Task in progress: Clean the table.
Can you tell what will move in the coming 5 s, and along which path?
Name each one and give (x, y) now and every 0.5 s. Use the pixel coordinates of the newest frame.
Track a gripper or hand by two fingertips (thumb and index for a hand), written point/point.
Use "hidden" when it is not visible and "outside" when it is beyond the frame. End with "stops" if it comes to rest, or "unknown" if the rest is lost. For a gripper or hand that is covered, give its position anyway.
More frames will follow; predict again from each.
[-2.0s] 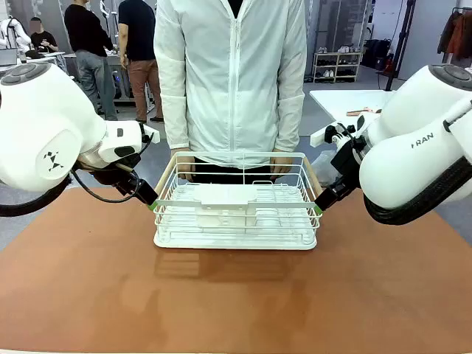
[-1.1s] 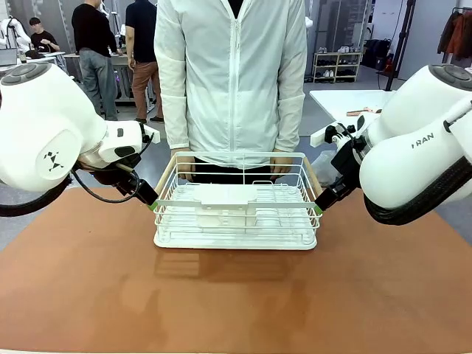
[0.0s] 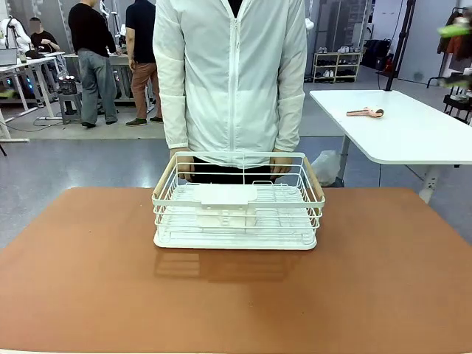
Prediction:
lint roller with pink handle: (367, 112) (367, 112) (367, 112) (367, 112) (367, 112) (367, 112) (367, 112) (367, 112) (369, 102) (331, 115) (270, 115)
hand on the left: (192, 175)/(190, 182) (192, 174)/(189, 182) (191, 174)/(189, 181) (192, 176)/(190, 183) (204, 179)/(200, 187) (240, 175)/(235, 185) (255, 167)/(250, 176) (270, 160)/(265, 167) (269, 157)/(262, 164) (232, 161)/(227, 168) (222, 140)/(217, 147)
hand on the right: (271, 173)/(272, 181) (270, 173)/(271, 181) (269, 173)/(269, 180) (268, 167)/(268, 174) (269, 153)/(271, 159) (282, 142)/(282, 148) (315, 128)/(318, 133) (348, 115)/(354, 117) (366, 100)/(367, 106) (330, 111)/(327, 120) (279, 106)/(276, 115)
robot's right gripper: (449, 84)/(451, 36) outside stops

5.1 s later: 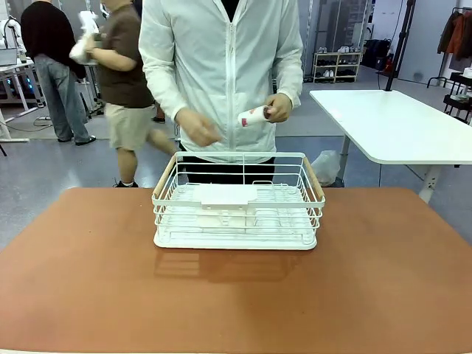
lint roller with pink handle: (257, 115) (268, 111) (300, 113) (345, 117) (367, 123) (368, 123) (363, 123) (364, 124) (368, 126) (369, 129) (370, 131)
hand on the left: (220, 136)/(215, 143) (248, 111)/(249, 120) (256, 116)/(257, 126) (238, 143)/(236, 154) (215, 168)/(213, 176) (207, 173)/(205, 180) (200, 172)/(197, 180) stops
hand on the right: (268, 105)/(265, 114) (274, 105)/(272, 123) (299, 110)/(294, 124) (344, 112)/(336, 124) (372, 115)/(358, 129) (375, 115)/(360, 129) (369, 114)/(354, 129) (371, 115)/(356, 131) (375, 116)/(361, 132) (376, 119)/(362, 135) (377, 122)/(364, 137)
robot's right gripper: outside outside outside outside outside outside outside/(463, 80) (435, 129)/(425, 85) (410, 134)/(403, 92) (394, 137)/(389, 101) (387, 129)/(385, 114)

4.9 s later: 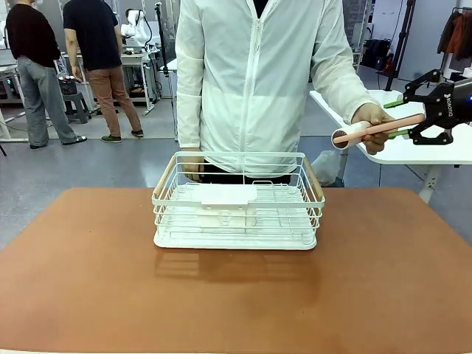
white wire dish rack: (238, 202) (238, 202) (238, 202) (238, 202) (238, 202) (238, 202) (238, 201) (237, 190) (233, 160) (235, 155) (226, 146)
hand on the left: (203, 173)/(200, 181) (202, 173)/(199, 182) (200, 173)/(197, 182) (196, 174)/(193, 183) (190, 176)/(187, 184) (170, 174)/(163, 183) (178, 178)/(162, 188) (180, 166)/(162, 176) (184, 144)/(171, 153) (187, 144)/(174, 151) (182, 133)/(170, 141)
hand on the right: (377, 122)/(364, 137) (378, 121)/(364, 136) (380, 120)/(366, 136) (385, 117)/(375, 140) (369, 142)/(364, 157) (322, 170)/(329, 181) (302, 180)/(317, 190) (295, 169)/(314, 180) (292, 146)/(308, 158) (289, 145)/(305, 155) (278, 142)/(292, 152)

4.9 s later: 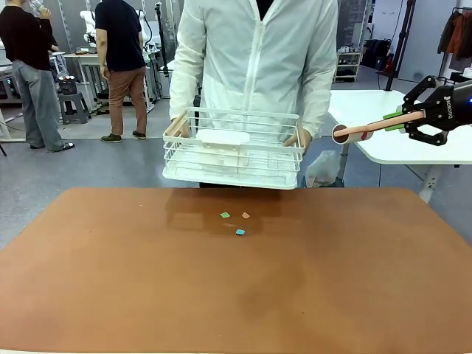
white wire dish rack: (233, 150) (213, 137) (212, 132) (221, 128) (228, 129) (233, 128) stops
lint roller with pink handle: (370, 128) (369, 128) (365, 130) (344, 143) (324, 167) (316, 176) (307, 188) (303, 201) (301, 203) (299, 209) (285, 209)
hand on the left: (187, 138)/(175, 146) (172, 122)/(160, 130) (172, 121)/(160, 129) (178, 119)/(167, 127) (184, 120)/(175, 127) (187, 119)/(179, 127) (188, 119)/(180, 127) (189, 119)/(180, 127) stops
hand on the right: (285, 145)/(301, 153) (264, 134)/(274, 147) (261, 126)/(271, 137) (265, 121)/(277, 129) (273, 122)/(284, 130) (277, 122)/(289, 130) stops
robot's right gripper: (387, 128)/(385, 119) (387, 128)/(385, 119) (386, 129)/(384, 120) (358, 132)/(352, 127) (328, 164)/(322, 161) (328, 165)/(322, 162) (321, 173)/(315, 170) (316, 191)/(310, 187) (314, 195)/(309, 191) (313, 201)/(308, 197) (300, 202)/(296, 197)

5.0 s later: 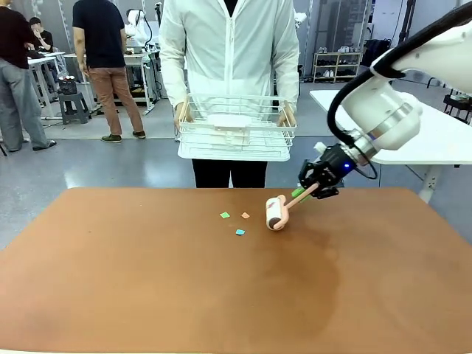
lint roller with pink handle: (285, 209) (246, 207) (227, 207) (243, 200) (281, 190) (320, 180) (325, 196) (326, 209) (306, 214) (287, 218) (253, 219)
orange paper scrap: (246, 215) hidden hidden hidden hidden (302, 180) (308, 195) (313, 207) hidden hidden hidden
robot's right gripper: (300, 202)/(296, 197) (261, 203)/(256, 199) (241, 203)/(236, 199) (231, 202)/(226, 198) (249, 175)/(243, 172) (334, 171)/(328, 168) (350, 190)/(343, 186) (340, 202)/(333, 199) (327, 210)/(321, 206) (310, 211)/(304, 208) (260, 217)/(254, 213)

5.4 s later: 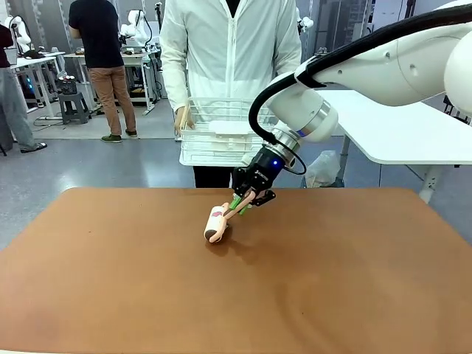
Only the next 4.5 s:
white wire dish rack: (239, 134) (238, 134) (237, 133) (238, 133) (239, 132) (243, 133) (247, 135) (243, 140) (234, 165) (237, 192)
lint roller with pink handle: (223, 218) (225, 217) (261, 190) (315, 186) (370, 182) (392, 179) stops
hand on the left: (192, 127)/(181, 135) (193, 128)/(181, 136) (193, 126)/(181, 135) (192, 125)/(181, 134) (190, 124)/(181, 134) (193, 124)/(184, 135) (197, 126)/(187, 136) (195, 129)/(184, 139) (176, 146)/(163, 158) (171, 167)/(158, 179)
hand on the right: (280, 129)/(294, 137) (280, 129)/(294, 137) (280, 128)/(293, 136) (282, 126)/(294, 134) (284, 124)/(296, 133) (288, 124)/(300, 133) (293, 128)/(304, 136) (293, 133)/(305, 142) (289, 144)/(303, 156) (298, 164)/(317, 173)
robot's right gripper: (240, 215)/(234, 212) (240, 213)/(233, 209) (278, 181)/(271, 179) (363, 159)/(355, 157) (409, 164)/(400, 164) stops

